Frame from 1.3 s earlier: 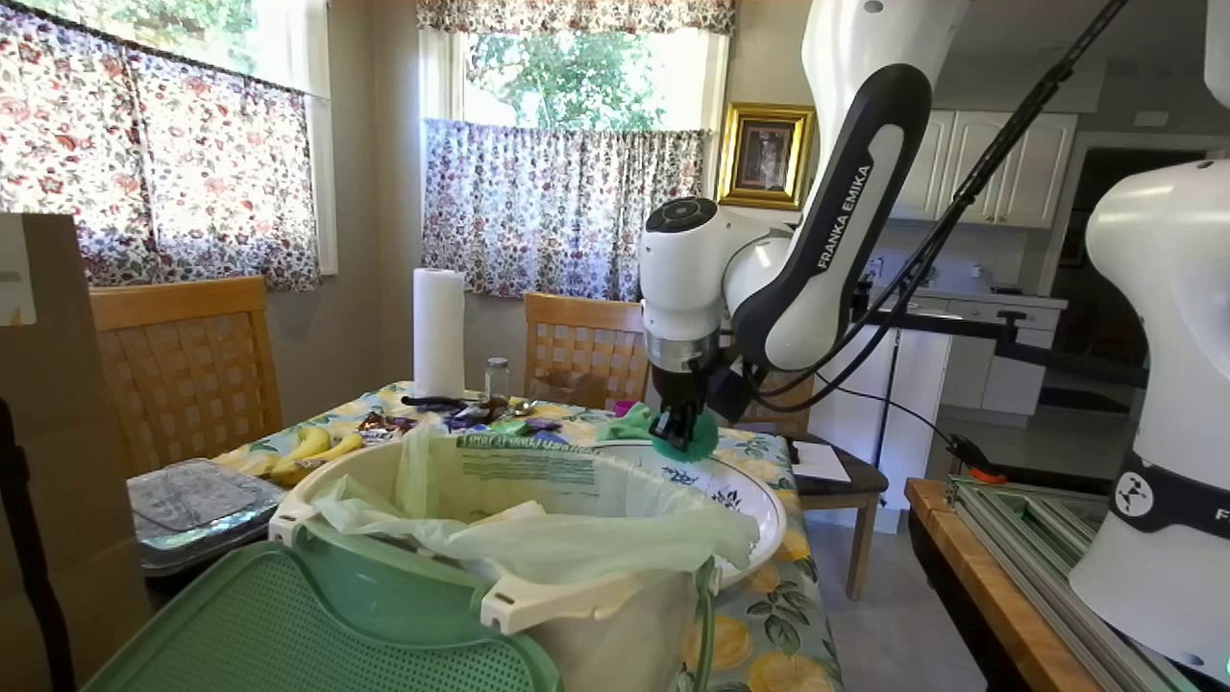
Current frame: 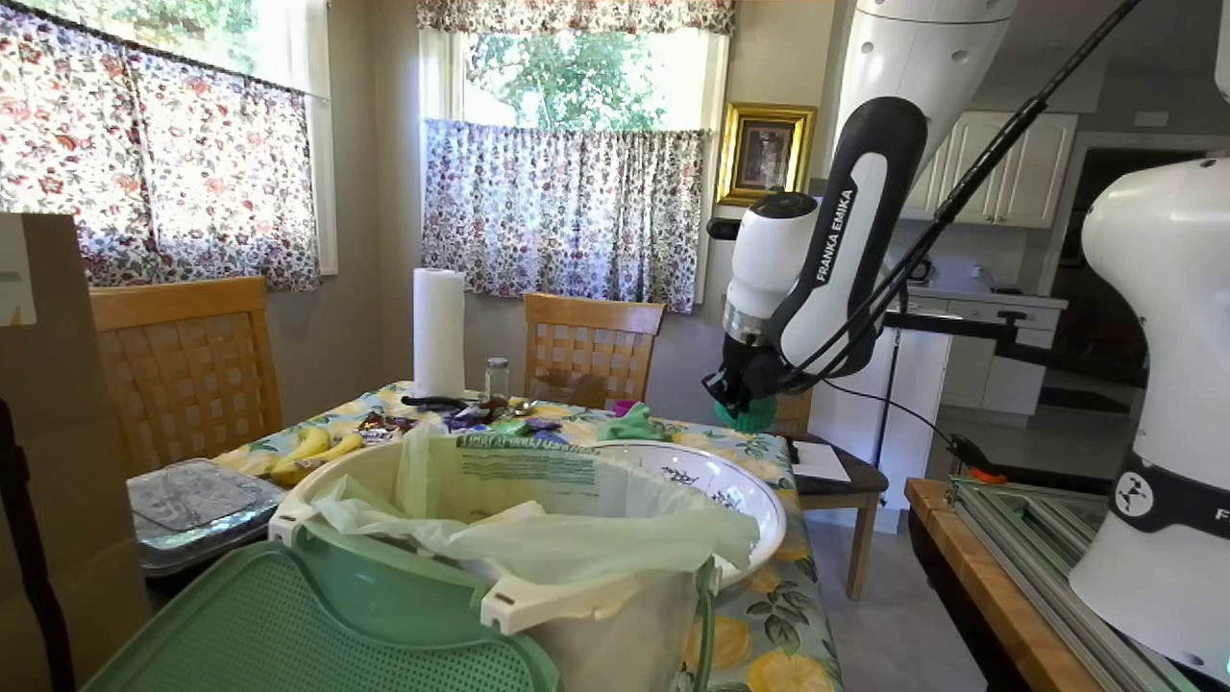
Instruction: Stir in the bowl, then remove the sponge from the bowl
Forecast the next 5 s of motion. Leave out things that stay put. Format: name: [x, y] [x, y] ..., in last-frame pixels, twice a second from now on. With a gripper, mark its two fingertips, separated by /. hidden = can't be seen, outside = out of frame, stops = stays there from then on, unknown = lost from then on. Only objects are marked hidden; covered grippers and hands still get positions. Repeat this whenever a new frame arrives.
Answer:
green sponge: [744, 406] [752, 413] [760, 421] [772, 421] [765, 424] [736, 433] [728, 434] [731, 433] [722, 429] [707, 426] [695, 429]
gripper: [737, 409]/[731, 411] [742, 415]/[736, 417] [749, 422]/[729, 428] [762, 420]/[717, 432] [752, 422]/[706, 434] [728, 431]/[708, 436] [718, 436]/[713, 437] [722, 432]/[695, 435] [721, 422]/[674, 425] [700, 425]/[652, 429] [691, 435]/[644, 440]

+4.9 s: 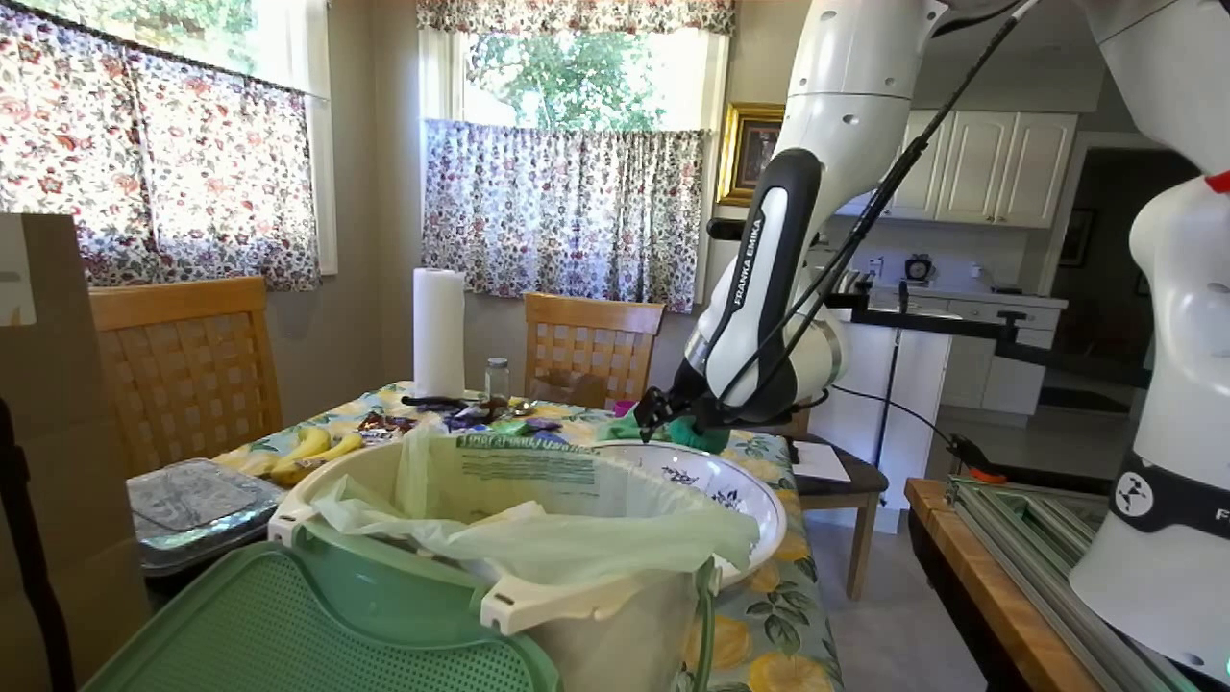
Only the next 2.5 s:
green sponge: [700, 429] [684, 429] [672, 437] [672, 443] stops
gripper: [691, 433]/[644, 438] [685, 437]/[639, 440] [669, 434]/[625, 433] [666, 436]/[621, 435] [648, 460]/[604, 466] [672, 434]/[638, 454]

